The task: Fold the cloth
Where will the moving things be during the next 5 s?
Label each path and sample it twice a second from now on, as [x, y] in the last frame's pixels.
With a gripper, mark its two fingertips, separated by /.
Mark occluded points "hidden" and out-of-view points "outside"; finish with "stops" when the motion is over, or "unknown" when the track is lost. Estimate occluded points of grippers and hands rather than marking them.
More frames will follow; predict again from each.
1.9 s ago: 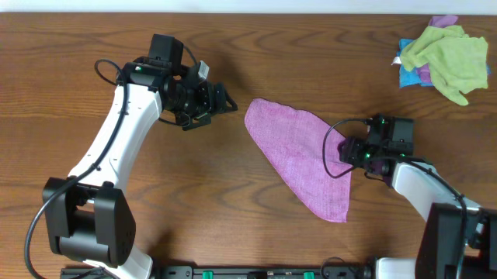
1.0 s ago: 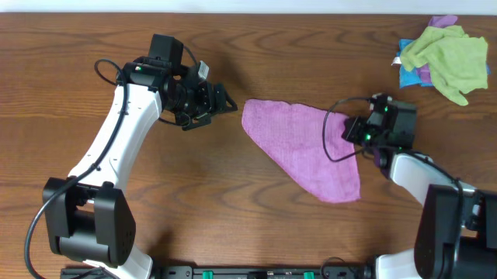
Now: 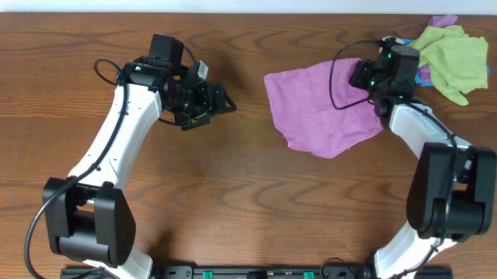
robot's left gripper: [210, 120]/[235, 108] [209, 122]/[235, 110] [216, 125]/[239, 109] [203, 126]/[228, 111] [217, 142]/[237, 121] [248, 142]/[263, 120] [266, 150]/[279, 128] [280, 142]/[293, 120] [290, 142]/[305, 120] [296, 142]/[303, 132] [297, 139]/[297, 139]
robot's right gripper: [360, 63]/[360, 63] [353, 59]/[382, 69] [378, 96]/[410, 117] [398, 137]/[421, 162] [386, 131]/[403, 153] [380, 118]/[393, 138] [373, 116]/[386, 135] [373, 115]/[385, 134] stops

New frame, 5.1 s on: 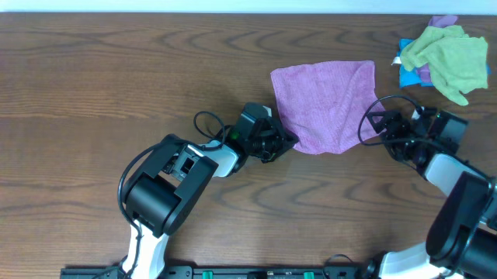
purple cloth: [326, 105] [325, 103] [324, 102] [323, 102] [314, 108] [302, 115] [289, 127] [288, 133] [288, 139] stops
robot's left gripper: [297, 140]/[297, 140] [283, 133]/[283, 132] [280, 131]/[280, 131] [275, 128]/[275, 128] [265, 124]/[265, 124] [249, 142]/[249, 142] [228, 166]/[229, 165] [223, 176]/[223, 176] [214, 164]/[220, 160] [208, 178]/[215, 173] [209, 185]/[231, 166]
robot's right gripper: [369, 115]/[380, 133] [363, 122]/[374, 140] [365, 123]/[376, 140] [360, 128]/[360, 128] [335, 142]/[335, 142] [329, 151]/[329, 151] [325, 164]/[325, 164] [322, 168]/[339, 180] [328, 163]/[358, 179] [340, 187]/[367, 202] [341, 175]/[367, 188]

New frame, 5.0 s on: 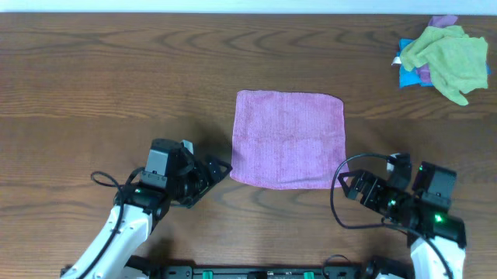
purple cloth: [288, 139] [288, 139] [288, 139] [289, 139] [289, 139] [289, 139] [290, 140] [291, 146] [290, 154] [288, 152] [285, 149]
robot's left gripper: [209, 185]/[231, 166] [216, 176]/[235, 155] [230, 173]/[246, 152] [234, 174]/[250, 154] [240, 175]/[250, 162] [242, 171]/[246, 167] [244, 171]/[244, 170] [246, 177]/[246, 176] [234, 188]/[235, 188] [233, 190]/[234, 190] [235, 172]/[236, 171]
robot's right gripper: [341, 175]/[367, 188] [336, 164]/[357, 178] [333, 163]/[353, 178] [329, 167]/[346, 181] [328, 172]/[343, 184] [332, 176]/[343, 185] [341, 185]/[341, 185] [336, 194]/[336, 194] [339, 203]/[339, 203] [342, 198]/[342, 198] [344, 171]/[344, 171]

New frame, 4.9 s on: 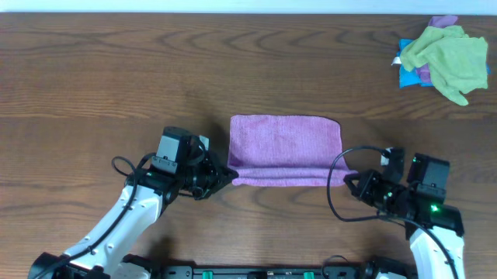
purple cloth: [286, 150] [285, 145] [286, 139] [284, 137] [283, 135] stops
robot's left gripper: [236, 174]/[236, 174] [235, 161]/[235, 160] [240, 134]/[241, 134] [236, 128]/[236, 128] [230, 122]/[230, 122] [228, 122]/[228, 121] [223, 125]/[233, 114] [209, 116]/[226, 96] [207, 116]/[231, 103] [242, 110]/[243, 110] [242, 125]/[242, 125]
robot's right gripper: [346, 176]/[346, 176] [337, 159]/[337, 159] [343, 139]/[343, 139] [339, 122]/[339, 122] [330, 119]/[330, 119] [330, 120]/[330, 120] [330, 117]/[338, 121] [322, 111]/[348, 125] [327, 138]/[352, 162] [328, 141]/[353, 166] [326, 143]/[349, 166]

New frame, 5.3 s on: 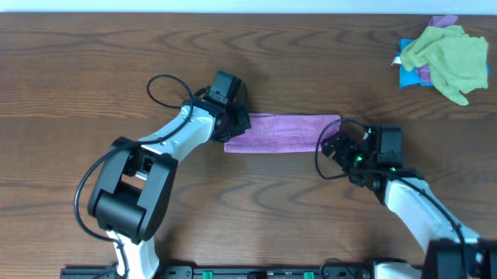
purple cloth: [283, 133] [283, 133] [282, 133] [280, 134] [280, 134] [279, 135] [276, 135] [271, 134] [267, 132] [263, 132] [258, 132]
robot's left gripper: [242, 128]/[242, 127] [241, 129]/[242, 129] [240, 132]/[241, 131] [239, 134]/[240, 134] [238, 136]/[239, 136] [238, 136]/[239, 136] [237, 137]/[238, 137] [237, 137]/[238, 137] [237, 137]/[238, 137] [238, 136]/[239, 136] [230, 121]/[231, 121]
robot's right gripper: [323, 141]/[344, 163] [320, 132]/[337, 150] [323, 134]/[336, 148] [330, 136]/[339, 145] [330, 131]/[337, 137] [327, 136]/[327, 136] [332, 128]/[332, 128] [318, 120]/[318, 120] [300, 116]/[300, 116] [280, 115]/[280, 115] [267, 120]/[267, 120]

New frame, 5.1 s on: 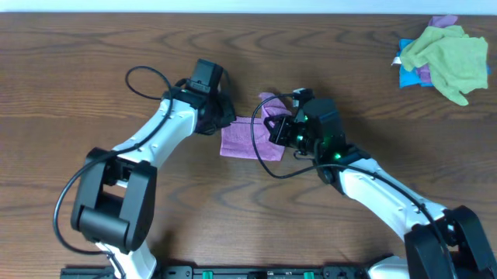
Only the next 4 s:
purple cloth: [257, 133] [250, 134] [243, 136] stops
robot's left gripper: [226, 119]/[227, 119] [201, 113]/[202, 113] [182, 111]/[182, 111] [180, 111]/[181, 110] [181, 111]/[181, 111] [181, 111]/[181, 111] [181, 108]/[181, 107] [181, 107]/[182, 107] [172, 102]/[178, 99]
robot's right gripper: [265, 121]/[265, 121] [242, 125]/[242, 125] [220, 133]/[220, 133] [217, 139]/[219, 139] [196, 143]/[223, 142] [199, 129]/[226, 127] [203, 138]/[231, 137] [218, 157]/[247, 147] [310, 153]/[350, 142]

